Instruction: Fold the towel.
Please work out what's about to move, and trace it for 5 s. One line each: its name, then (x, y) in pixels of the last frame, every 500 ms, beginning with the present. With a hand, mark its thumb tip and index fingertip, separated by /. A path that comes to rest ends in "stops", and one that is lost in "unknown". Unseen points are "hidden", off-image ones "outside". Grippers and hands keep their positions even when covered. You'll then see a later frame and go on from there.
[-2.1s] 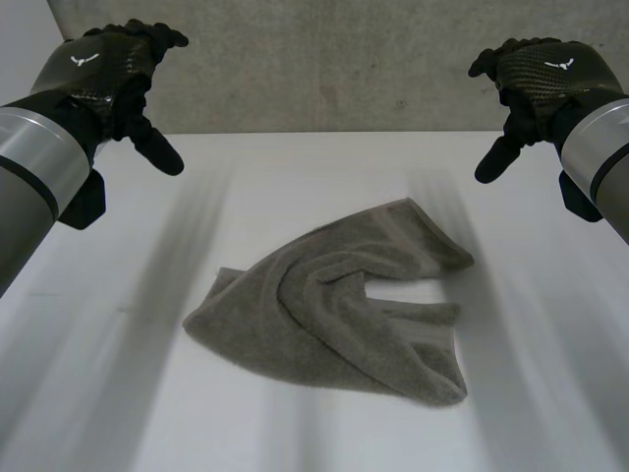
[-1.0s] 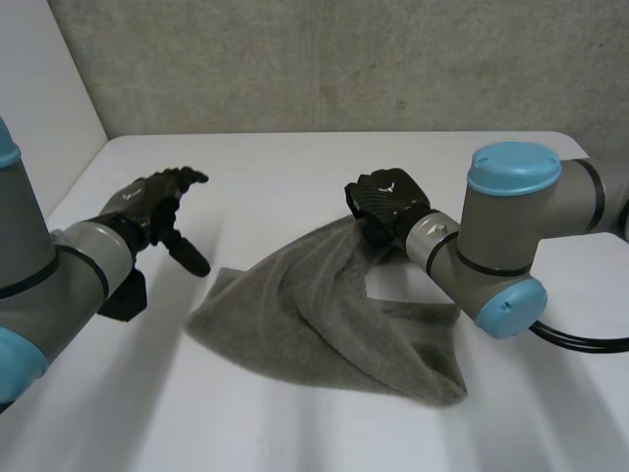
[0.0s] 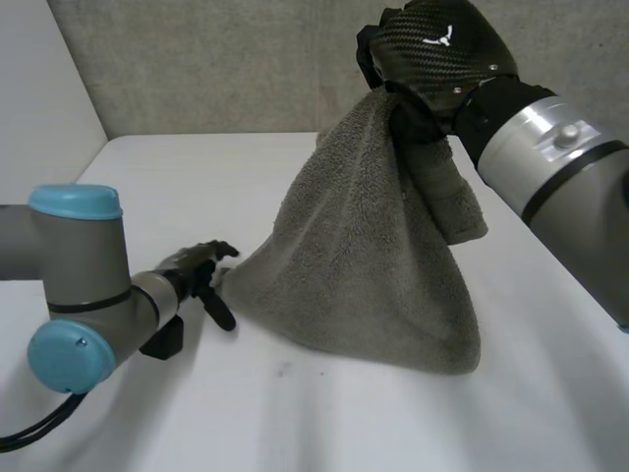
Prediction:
gray towel: (368, 252) (338, 236) (316, 235) (321, 287) (326, 340) (303, 152) (298, 222) (311, 263) (315, 263) (318, 262) (331, 263)
left hand: (230, 325)/(235, 253) (215, 245)/(222, 200) (203, 192)/(214, 169) (208, 250)/(223, 225) (213, 308)/(232, 281) (196, 144)/(210, 113) (228, 251)/(244, 224) (217, 299)/(233, 273) (203, 285)/(216, 258) (189, 271)/(199, 243) (169, 248)/(179, 220)
right hand: (397, 126)/(376, 88) (389, 188)/(365, 153) (381, 244)/(354, 211) (372, 276)/(348, 246) (363, 308)/(341, 281) (419, 80)/(403, 51) (418, 260)/(402, 233) (450, 294)/(433, 264) (460, 288)/(443, 259) (469, 283)/(452, 254) (486, 257)/(471, 230)

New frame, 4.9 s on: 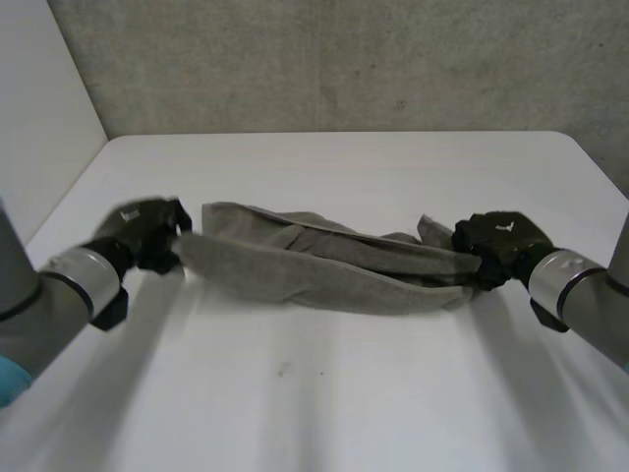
gray towel: (320, 262) (371, 266) (368, 293) (366, 295) (358, 289) (351, 282) (344, 271) (337, 261) (342, 284) (339, 137) (325, 186)
left hand: (178, 260)/(186, 231) (135, 202)/(152, 176) (164, 252)/(183, 224) (167, 260)/(184, 235) (169, 265)/(186, 240) (169, 265)/(186, 241) (160, 245)/(177, 220) (150, 225)/(168, 199) (135, 249)/(154, 225) (111, 83)/(129, 54) (165, 217)/(180, 194)
right hand: (477, 278)/(460, 251) (526, 174)/(514, 149) (500, 256)/(479, 184) (499, 381)/(466, 319) (497, 346)/(474, 306) (499, 309)/(485, 287) (520, 264)/(509, 241) (542, 218)/(532, 196) (568, 238)/(552, 218) outside (494, 225)/(480, 202)

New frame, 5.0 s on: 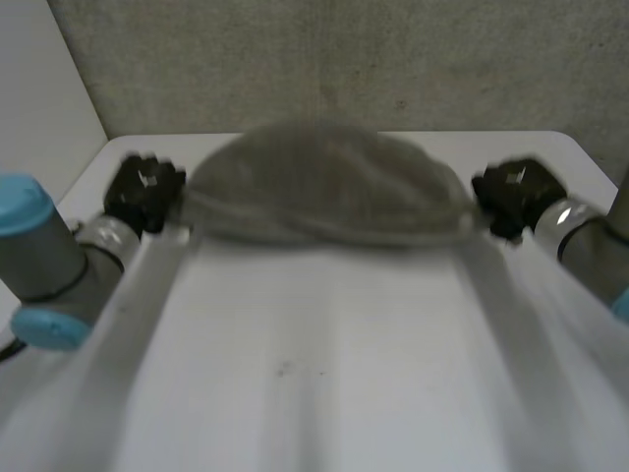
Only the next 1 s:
gray towel: (325, 186) (332, 241) (337, 249)
left hand: (165, 217)/(180, 194) (164, 278)/(184, 255) (150, 287)/(176, 225)
right hand: (494, 225)/(480, 202) (503, 294)/(489, 272) (523, 288)/(513, 266)

